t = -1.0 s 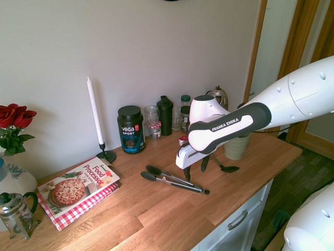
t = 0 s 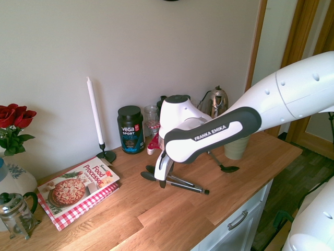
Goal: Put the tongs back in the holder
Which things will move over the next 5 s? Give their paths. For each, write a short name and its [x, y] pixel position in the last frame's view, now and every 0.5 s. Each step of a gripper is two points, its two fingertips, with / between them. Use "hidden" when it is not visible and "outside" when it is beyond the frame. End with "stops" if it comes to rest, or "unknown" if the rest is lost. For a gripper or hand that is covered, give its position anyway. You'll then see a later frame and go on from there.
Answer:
metal tongs with black tips: [173, 180] [173, 180] [173, 180] [173, 180] [175, 176] [179, 166] [183, 154] [192, 135] [211, 114] [229, 100] [236, 119]
robot gripper: [163, 188]/[170, 175] [157, 191]/[165, 177] [158, 189]/[164, 176] [160, 186]/[165, 177] [164, 177]/[168, 171] [170, 162]/[173, 157] [177, 147]/[180, 143] [192, 129]/[195, 127] [209, 106]/[213, 104] [228, 90]/[232, 88] [235, 110]/[239, 108]

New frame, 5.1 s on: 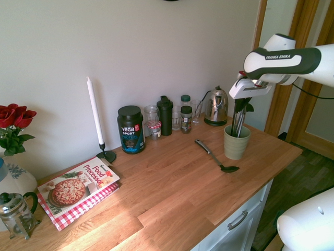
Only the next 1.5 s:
metal tongs with black tips: [237, 121] [236, 127] stops
robot gripper: [236, 112]/[240, 110] [233, 119]/[237, 117] [228, 117]/[236, 115] [225, 114]/[235, 112]

